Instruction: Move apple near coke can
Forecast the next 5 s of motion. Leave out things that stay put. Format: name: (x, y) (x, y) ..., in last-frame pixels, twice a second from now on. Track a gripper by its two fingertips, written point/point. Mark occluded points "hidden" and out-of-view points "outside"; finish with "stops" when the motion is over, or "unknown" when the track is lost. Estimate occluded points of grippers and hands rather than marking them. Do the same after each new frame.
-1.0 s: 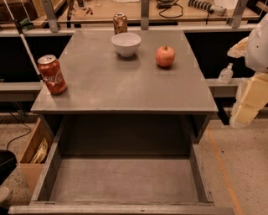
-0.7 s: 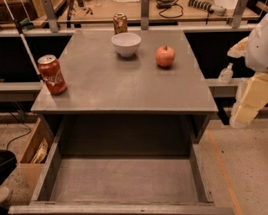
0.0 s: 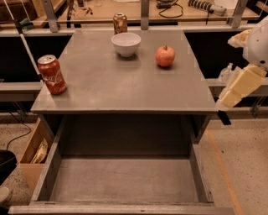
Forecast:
red apple: (165, 57) (165, 57) (165, 57) (165, 57) (165, 57) (165, 57) (165, 57) (165, 56) (165, 56) (164, 55) (157, 51)
robot gripper: (219, 107)/(229, 42) (209, 91)/(226, 38) (200, 74)/(224, 33) (189, 64)/(217, 32) (175, 66)/(202, 36) (161, 67)/(187, 41) (155, 65)/(178, 43) (154, 62)/(172, 45) (155, 59)/(165, 47) (153, 58)/(164, 46) (146, 55)/(157, 42)

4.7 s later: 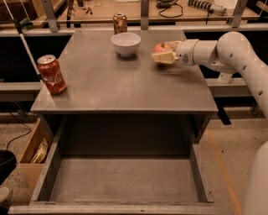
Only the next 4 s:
red apple: (163, 53) (154, 50) (141, 54) (125, 63) (108, 74) (95, 83) (88, 87) (84, 88) (83, 89)
robot gripper: (152, 57)/(163, 45) (143, 55)/(154, 41) (129, 61)/(140, 45) (113, 70)/(124, 53) (98, 83)/(108, 63) (85, 93)/(93, 72) (77, 97)/(86, 76) (74, 98)/(83, 77) (72, 99)/(81, 77)

